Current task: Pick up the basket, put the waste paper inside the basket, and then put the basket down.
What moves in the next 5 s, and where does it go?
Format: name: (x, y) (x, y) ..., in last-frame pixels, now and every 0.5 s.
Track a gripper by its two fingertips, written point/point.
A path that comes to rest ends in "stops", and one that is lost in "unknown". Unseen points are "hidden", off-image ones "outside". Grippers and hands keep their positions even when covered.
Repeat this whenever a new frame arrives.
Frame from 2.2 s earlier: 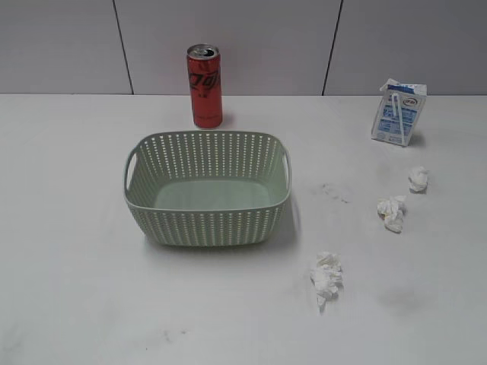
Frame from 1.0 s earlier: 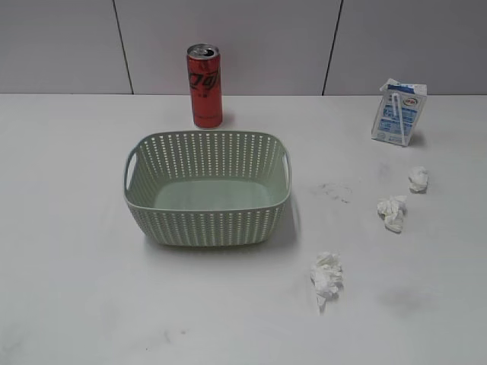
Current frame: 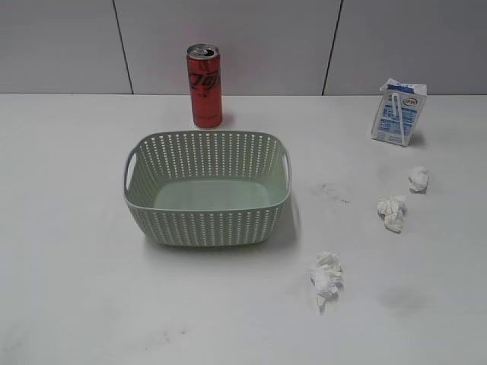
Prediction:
green perforated plastic basket: (208, 189) (208, 189) (207, 189) (206, 189) (202, 189) (189, 189) (180, 199) (180, 198) (181, 197) stops
small crumpled white paper: (419, 179) (419, 179) (419, 179) (419, 179) (419, 179) (419, 179) (419, 179) (419, 179) (374, 169) (311, 155) (249, 140)
robot's left gripper: outside outside (83, 122)/(128, 128) (122, 179)/(162, 183) (146, 188)/(150, 188) (132, 161)/(133, 161) (119, 192)/(119, 192) (120, 190)/(120, 190) (119, 190)/(119, 190) (119, 190)/(119, 190) (122, 186)/(122, 186)
robot's right gripper: outside outside outside outside outside outside outside (421, 158)/(460, 163) (402, 187)/(434, 188) (419, 144)/(425, 144) (254, 115)/(260, 113)

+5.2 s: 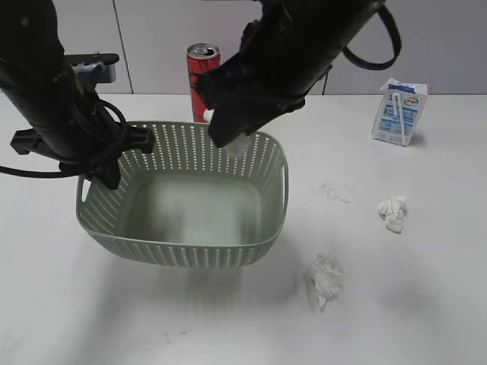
green perforated plastic basket: (183, 193) (183, 193) (184, 191) (185, 190) (185, 191) (185, 191) (185, 191) (181, 191) (164, 186) (144, 178) (143, 177)
small crumpled white paper: (229, 135) (214, 246) (212, 244) (212, 243) (211, 243) (211, 243) (212, 244) (213, 245) (199, 236) (180, 225) (180, 224)
medium crumpled white paper: (392, 213) (392, 213) (392, 213) (392, 213) (392, 205) (365, 171) (251, 156) (218, 221) (203, 214) (184, 204) (183, 203)
robot's left gripper: (122, 186)/(123, 186) (122, 186)/(122, 186) (124, 184)/(124, 184) (125, 183)/(125, 183) (124, 183)/(125, 183) (124, 183)/(125, 183) (124, 183)/(126, 183) (122, 185)/(123, 185) (100, 180)/(102, 180) (82, 175)/(84, 175) (82, 173)/(84, 173)
robot's right gripper: (216, 142)/(234, 135) (258, 89)/(307, 82) (392, 174)/(437, 172) (377, 202)/(418, 201) (378, 222)/(407, 221) (374, 167)/(379, 166) (234, 166)/(245, 161) (241, 146)/(286, 131) (324, 214)/(368, 202) (317, 285)/(357, 272) (333, 276)/(335, 275)

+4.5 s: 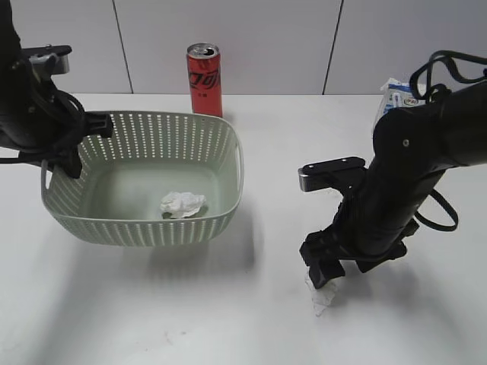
green perforated plastic basket: (143, 178) (143, 177) (146, 177) (168, 185) (169, 185) (177, 194) (189, 210) stops
small crumpled white paper: (180, 224) (180, 224) (183, 223) (204, 231) (206, 231) (212, 234) (220, 239) stops
medium crumpled white paper: (183, 204) (183, 203) (186, 203) (208, 213) (210, 212) (216, 218) (223, 227) stops
long crumpled white paper: (323, 285) (334, 273) (282, 98) (195, 187) (174, 204) (171, 218) (180, 230) stops
robot's left gripper: (82, 175)/(84, 174) (82, 173)/(84, 173) (86, 174)/(88, 174) (107, 180)/(109, 180) (108, 181)/(110, 180) (118, 188)/(120, 188) (127, 204)/(145, 202) (67, 154)/(122, 152) outside outside outside
robot's right gripper: (317, 285)/(356, 272) (333, 275)/(335, 275) (283, 108)/(283, 108) (184, 183)/(201, 176) (183, 166)/(224, 150) (333, 102)/(373, 98) (419, 109)/(463, 104) (451, 75)/outside outside outside outside

